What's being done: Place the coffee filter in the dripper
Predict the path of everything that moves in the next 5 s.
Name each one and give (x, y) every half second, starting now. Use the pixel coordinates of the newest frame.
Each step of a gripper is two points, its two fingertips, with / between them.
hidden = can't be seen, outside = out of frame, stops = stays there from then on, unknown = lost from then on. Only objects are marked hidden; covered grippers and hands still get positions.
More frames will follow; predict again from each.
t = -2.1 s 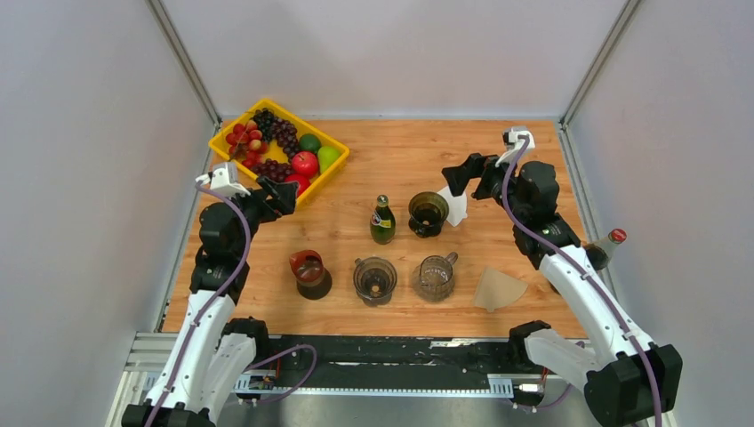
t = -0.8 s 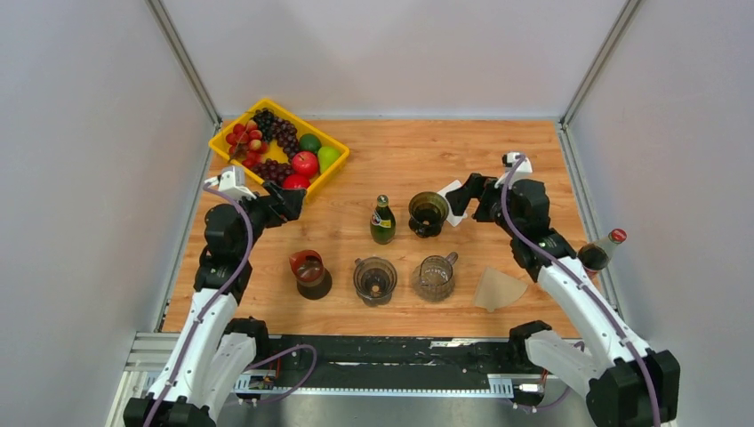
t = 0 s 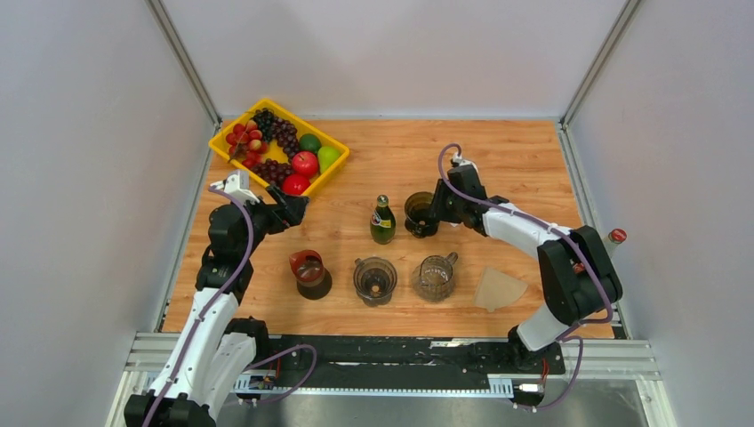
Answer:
dark translucent coffee dripper: (423, 213) (421, 210) (424, 216) (429, 239) (432, 256) (435, 257) (437, 260) stops
robot's right gripper: (429, 211)/(439, 213) (436, 208)/(437, 208) (436, 207)/(437, 207) (439, 234)/(441, 234) (441, 248)/(443, 248) (445, 249)/(446, 249) (447, 253)/(451, 252) (439, 243)/(469, 239) (466, 212)/(502, 216) (463, 201)/(496, 210) (452, 196)/(477, 202)

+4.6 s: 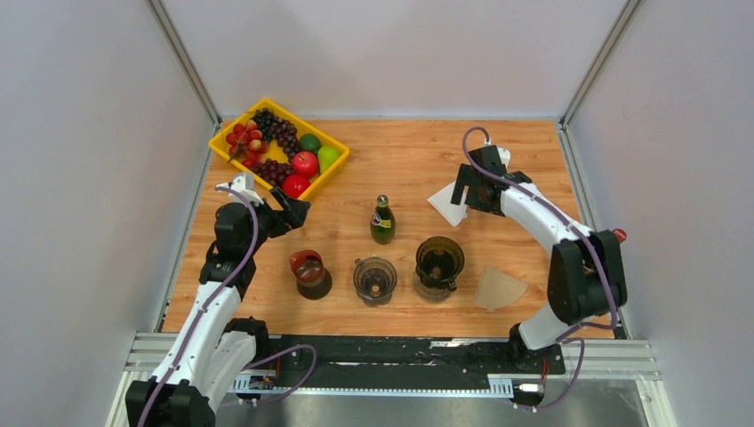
white paper coffee filter: (448, 203) (447, 202) (447, 202) (447, 202) (446, 201) (445, 200) (451, 193) (451, 176) (428, 170) (408, 186) (407, 184)
robot's left gripper: (283, 211)/(308, 203) (282, 211)/(307, 202) (281, 213)/(306, 204) (280, 213)/(305, 204) (278, 214)/(303, 204) (278, 214)/(303, 205) (278, 215)/(303, 205) (275, 191)/(300, 184) (347, 166)/(363, 176) (391, 183)/(401, 197) (401, 194)/(401, 194)
robot's right gripper: (459, 201)/(490, 209) (452, 199)/(475, 204) (457, 201)/(468, 204) (464, 203)/(464, 203) (463, 187)/(467, 188) (445, 200)/(465, 202) (452, 197)/(454, 197) (463, 151)/(464, 151) (419, 176)/(419, 176) (407, 184)/(408, 183) (406, 183)/(412, 178)

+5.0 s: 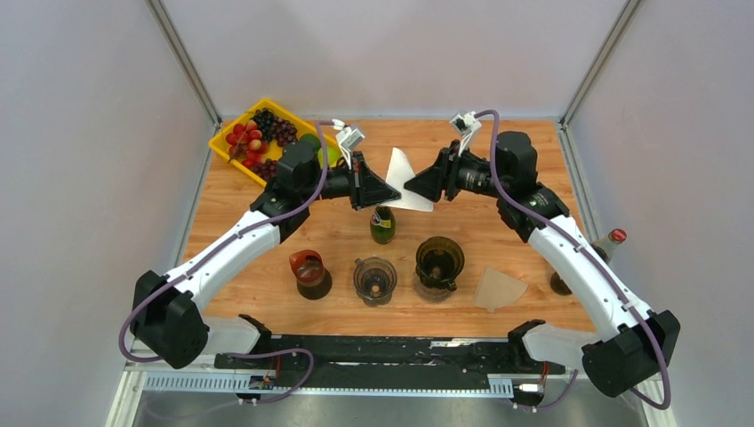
white paper coffee filter: (406, 184) (405, 202) (406, 209) (406, 209) (407, 201) (407, 199) (406, 199) (406, 200) stops
robot's left gripper: (401, 195)/(401, 195) (396, 210)/(396, 210) (395, 221)/(395, 221) (395, 212)/(395, 212) stops
robot's right gripper: (406, 183)/(414, 177) (435, 176)/(467, 170) (420, 193)/(447, 179) (419, 208)/(441, 185) (430, 199)/(459, 181) (434, 201)/(464, 185) (435, 203)/(465, 187) (428, 208)/(455, 192) (429, 209)/(456, 192) (426, 215)/(451, 195) (425, 219)/(448, 197)

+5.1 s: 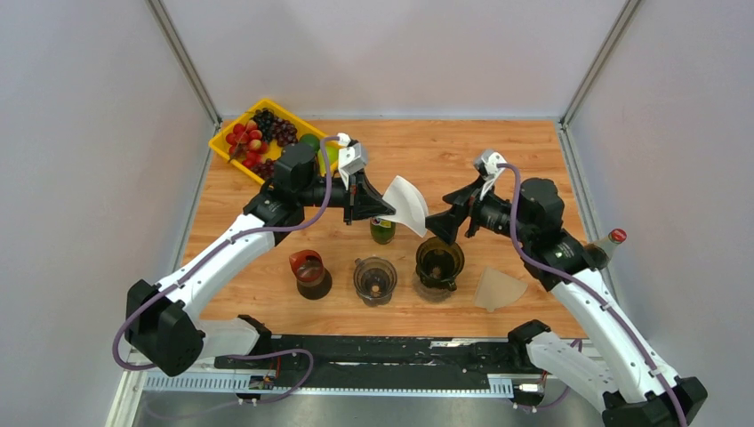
white paper coffee filter: (405, 206) (405, 213) (409, 208) (417, 173) (418, 167) (417, 168) (416, 168) (416, 167) (412, 168) (412, 174) (418, 196)
robot's left gripper: (396, 211)/(396, 211) (397, 217)/(397, 217) (398, 207)/(399, 213) (381, 152)/(408, 167) (385, 142)/(415, 151) (394, 147)/(426, 155) (377, 147)/(412, 153) (376, 157)/(410, 166) (385, 158)/(406, 163) (392, 168)/(396, 169) (380, 176)/(411, 189)
robot's right gripper: (421, 220)/(442, 198) (409, 219)/(421, 199) (405, 211)/(405, 211) (416, 174)/(416, 174) (417, 170)/(417, 170) (418, 170)/(418, 170) (420, 169)/(420, 169) (427, 163)/(427, 163) (423, 165)/(423, 165) (434, 164)/(434, 164) (433, 183)/(433, 183)

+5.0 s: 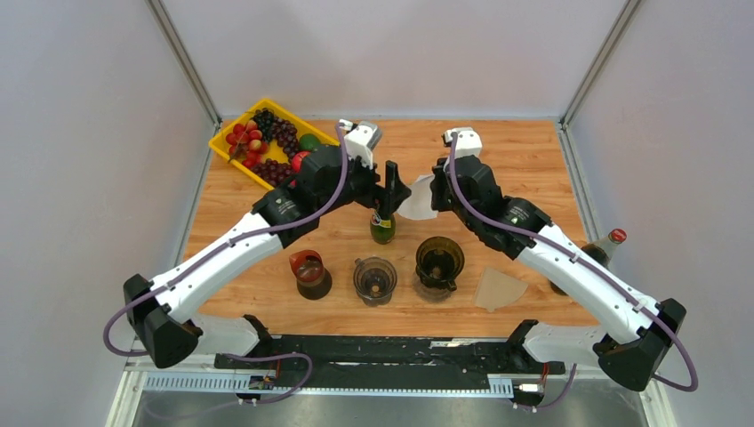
white paper coffee filter: (418, 198) (434, 232) (438, 255) stops
robot's left gripper: (380, 177)/(410, 191) (360, 166)/(392, 181) (348, 169)/(382, 177) (345, 175)/(379, 183) (342, 173)/(377, 181) (340, 172)/(375, 180) stops
robot's right gripper: (434, 184)/(434, 184) (446, 217)/(446, 217) (446, 251)/(448, 250) (436, 247)/(458, 243) (440, 241)/(457, 236) (437, 253)/(442, 252) (431, 262)/(436, 260) (428, 265)/(437, 262) (428, 258)/(441, 254) (433, 247)/(448, 243) (435, 261)/(440, 259)

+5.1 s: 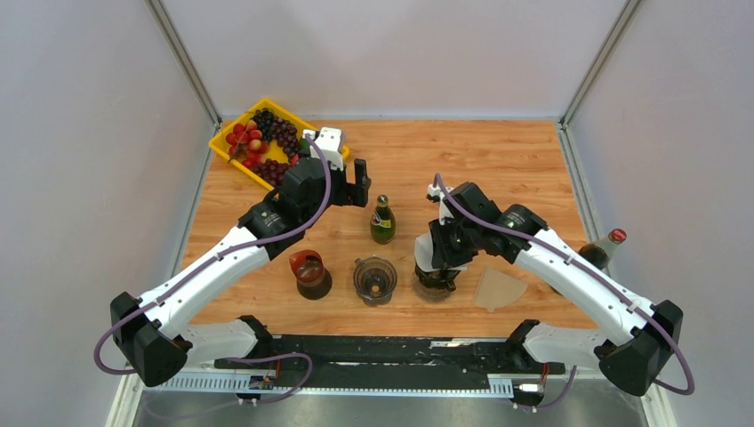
brown paper coffee filter: (498, 289) (498, 289) (498, 289) (498, 289) (498, 288) (493, 283) (491, 265) (481, 223) (454, 206) (444, 203) (438, 205)
robot's left gripper: (334, 173)/(369, 180) (333, 173)/(368, 179) (328, 173)/(364, 178) (315, 175)/(351, 177) (312, 176)/(348, 178) (311, 176)/(346, 178) (313, 177)/(348, 179) (339, 174)/(371, 182) (407, 173)/(422, 187) (430, 181)/(438, 188) (435, 184)/(437, 185)
robot's right gripper: (434, 265)/(439, 263) (436, 256)/(446, 252) (459, 213)/(500, 212) (482, 244)/(519, 252) (483, 276)/(514, 288) (487, 272)/(503, 281) (488, 259)/(496, 263) (480, 206)/(488, 209) (447, 196)/(454, 195) (436, 195)/(442, 193) (430, 197)/(436, 194)

